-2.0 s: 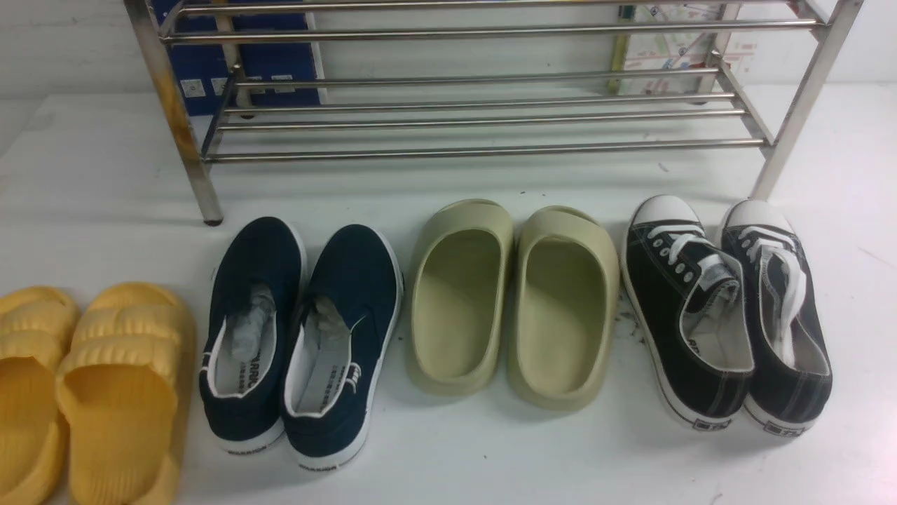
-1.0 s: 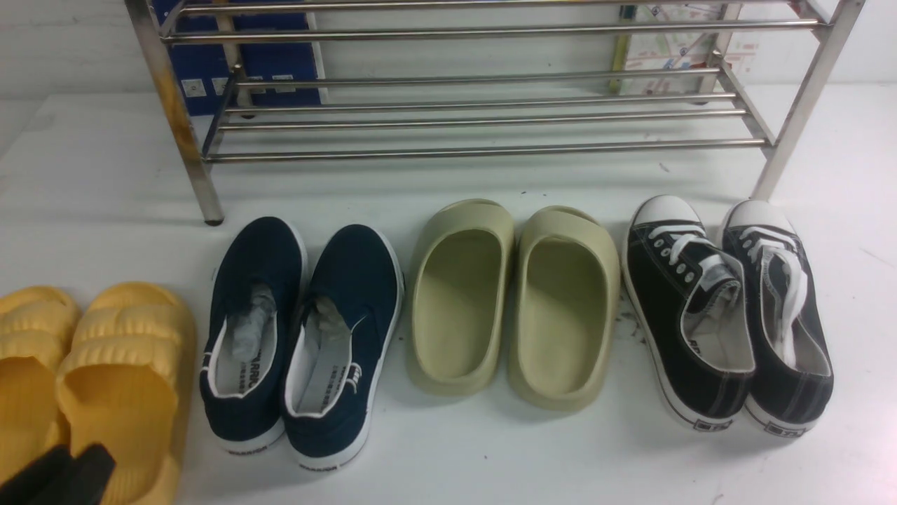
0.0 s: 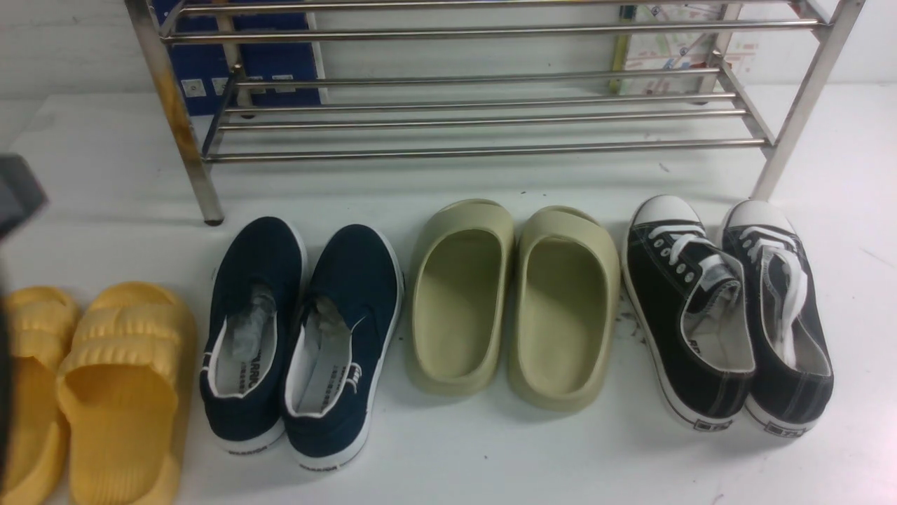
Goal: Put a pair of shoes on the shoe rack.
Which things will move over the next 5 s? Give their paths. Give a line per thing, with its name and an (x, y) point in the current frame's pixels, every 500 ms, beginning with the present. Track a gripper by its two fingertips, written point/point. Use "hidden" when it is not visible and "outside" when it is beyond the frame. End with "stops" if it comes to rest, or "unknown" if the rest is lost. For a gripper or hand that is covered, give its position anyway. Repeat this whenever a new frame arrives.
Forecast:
navy slip-on shoe: (254, 334) (254, 334) (254, 334) (254, 334) (254, 334) (254, 334) (254, 334) (255, 313) (259, 260) (262, 208) (289, 156)
robot's left gripper: outside/(18, 167) (193, 266)/(226, 254) (224, 317)/(261, 312) (263, 320)/(297, 314) (270, 326)/(302, 322) (260, 314)/(293, 311) (270, 332)/(301, 330) (285, 344)/(289, 344) (258, 294)/(262, 294) (286, 209)/(289, 209) (315, 158)/(318, 158)

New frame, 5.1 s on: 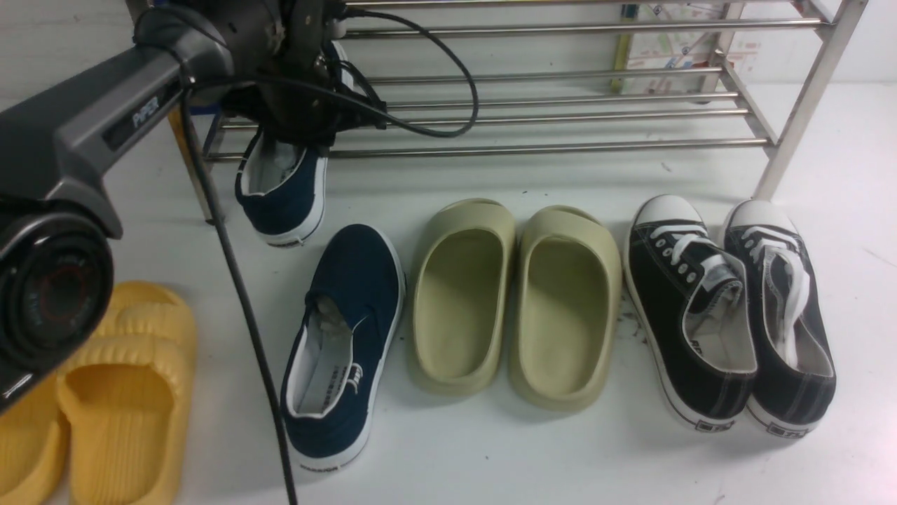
navy slip-on shoe: (294, 146) (276, 130) (282, 123) (284, 119) (282, 121) (280, 117) stops
navy slip-on shoe: (343, 346) (343, 346) (343, 346) (343, 346) (343, 346) (343, 346) (343, 346) (343, 346) (343, 346) (343, 346) (351, 296)
robot's left gripper: (319, 145)/(322, 146) (295, 129)/(298, 129) (292, 113)/(311, 115) (245, 108)/(296, 111) (238, 163)/(243, 163) (259, 182)/(259, 182) (233, 164)/(233, 164) (258, 170)/(258, 170) (203, 145)/(244, 141) (252, 372)/(300, 367) (286, 373)/(311, 371)

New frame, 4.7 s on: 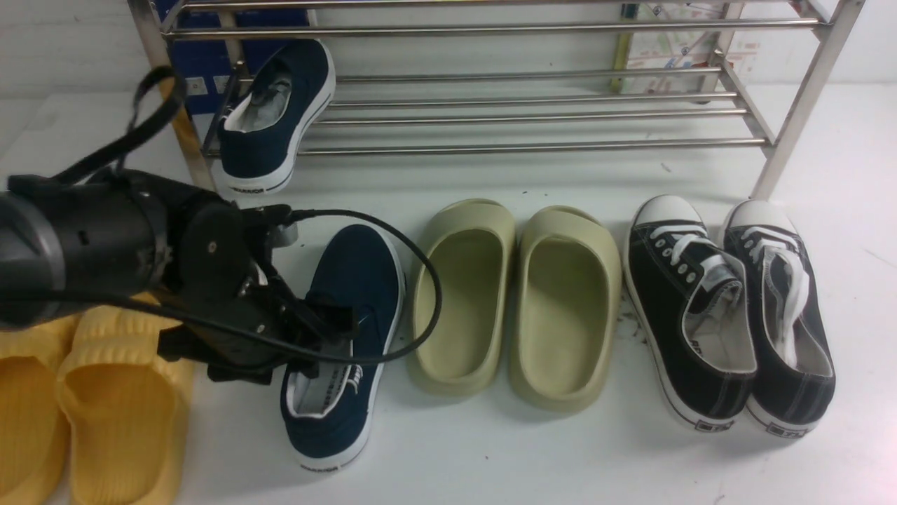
navy slip-on shoe: (343, 346) (357, 263) (369, 189) (372, 150) (371, 124) (373, 116) (371, 113) (367, 113) stops
robot's left gripper: (271, 374)/(314, 369) (304, 346)/(305, 346) (339, 201)/(340, 201) (350, 163)/(351, 163) (346, 140)/(347, 140) (345, 136)/(346, 136) (341, 124)/(345, 122) (319, 109)/(350, 99) (281, 77)/(305, 72) (345, 186)/(345, 186) (361, 184)/(361, 184)

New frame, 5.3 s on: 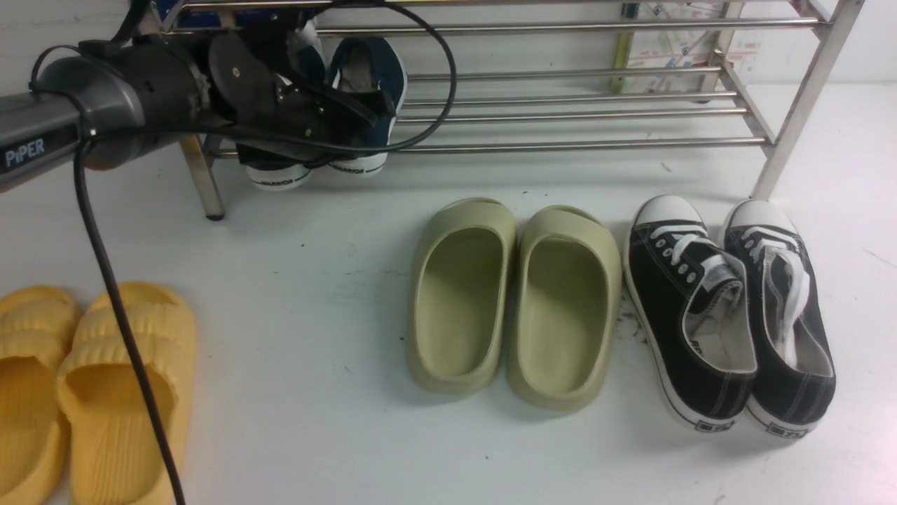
robot's left gripper: (358, 146)/(359, 146) (357, 144)/(357, 144) (317, 122)/(357, 114) (289, 179)/(289, 179) (280, 176)/(280, 176) (260, 174)/(260, 174) (273, 160)/(273, 160) (109, 136)/(109, 136) (38, 424)/(38, 424) (13, 358)/(13, 358) outside

